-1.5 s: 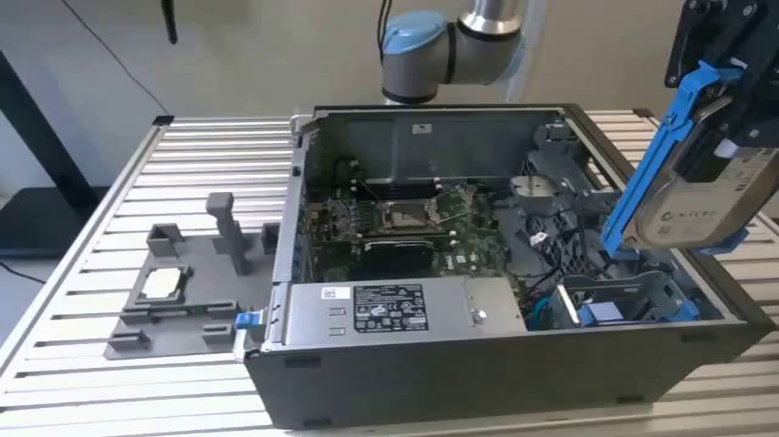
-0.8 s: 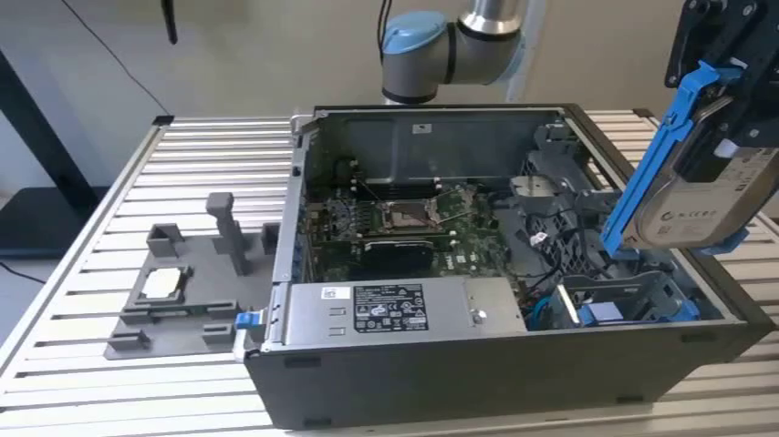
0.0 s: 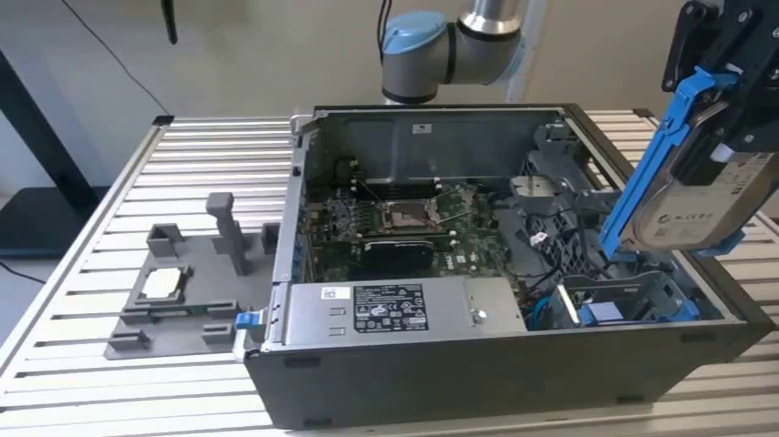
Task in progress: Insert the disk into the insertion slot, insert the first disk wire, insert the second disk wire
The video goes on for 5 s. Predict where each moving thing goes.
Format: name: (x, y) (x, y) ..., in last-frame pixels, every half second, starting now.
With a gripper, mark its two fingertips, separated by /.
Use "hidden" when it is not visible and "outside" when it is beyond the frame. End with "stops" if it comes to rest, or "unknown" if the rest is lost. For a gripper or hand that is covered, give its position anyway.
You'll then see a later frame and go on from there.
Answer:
hard disk in blue caddy: (705, 172) (699, 178) (694, 184) (688, 190) (683, 195) (677, 203) (673, 210) (668, 217) (664, 223) (661, 228) (658, 232)
gripper: (673, 161)/(692, 179) (668, 164)/(687, 183) (662, 168)/(679, 186) (655, 177)/(673, 195) (650, 185)/(667, 204) (644, 193)/(660, 212) (641, 200)/(656, 219) (637, 207)/(652, 226) (634, 212)/(649, 231) (631, 215)/(646, 234) (628, 220)/(643, 238)

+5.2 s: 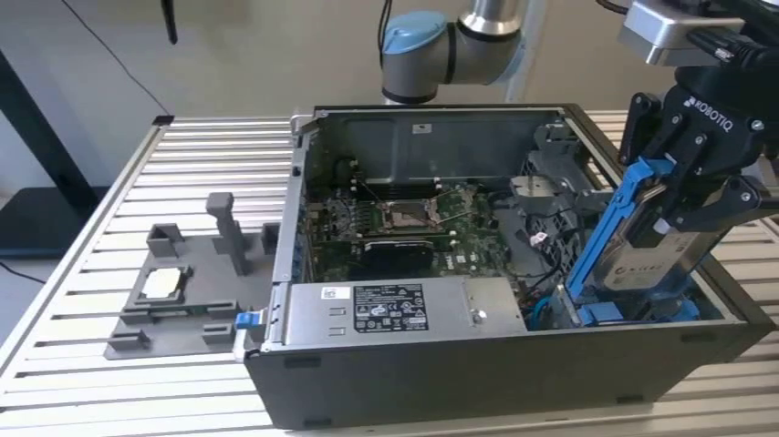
hard disk in blue caddy: (657, 234) (654, 238) (651, 242) (648, 248) (644, 254) (640, 261) (637, 267) (636, 268) (635, 270) (629, 280) (615, 303)
gripper: (627, 221)/(641, 240) (625, 223)/(639, 242) (623, 226)/(637, 245) (619, 233)/(632, 252) (615, 240)/(627, 259) (610, 246)/(623, 265) (606, 253)/(619, 271) (604, 256)/(616, 275) (604, 256)/(616, 275) (603, 254)/(617, 276) (600, 246)/(624, 283)

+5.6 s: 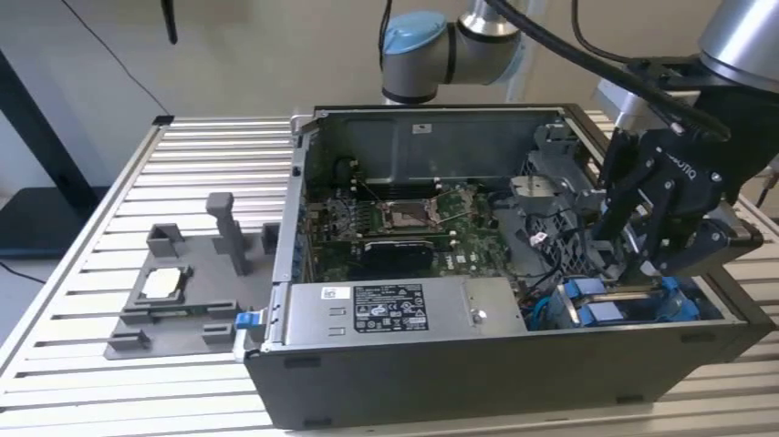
gripper: (603, 238)/(629, 278) (611, 223)/(640, 263) (619, 220)/(648, 260) (631, 216)/(661, 255) (633, 205)/(663, 242) (631, 196)/(659, 231) (633, 197)/(662, 232) (633, 199)/(662, 233) (632, 204)/(663, 238) stops

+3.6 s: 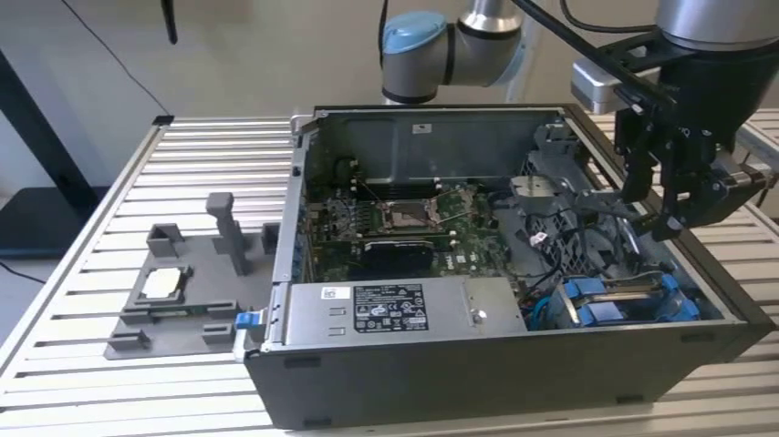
gripper: (632, 200)/(662, 234) (632, 205)/(664, 238) (632, 207)/(664, 240) (634, 209)/(663, 239) (640, 219)/(653, 232) stops

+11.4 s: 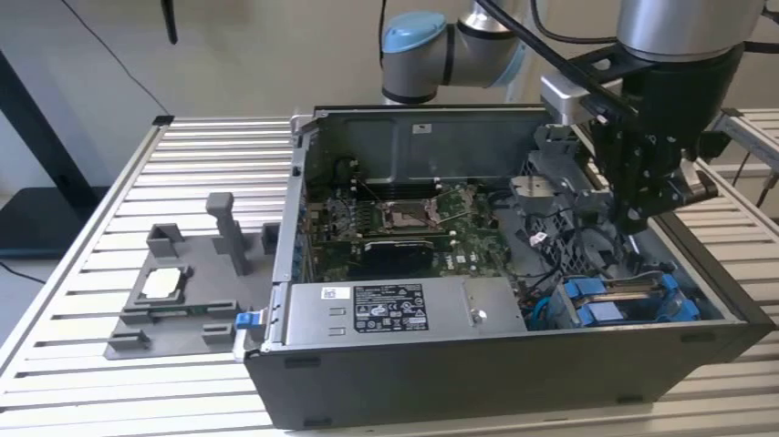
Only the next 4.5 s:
gripper: (620, 221)/(625, 228) (620, 229)/(625, 235) (620, 235)/(625, 241) (620, 234)/(626, 240) (618, 230)/(623, 237) (620, 236)/(625, 242) (621, 241)/(626, 248) (621, 246)/(626, 253) (619, 248)/(624, 255) (615, 242)/(619, 249)

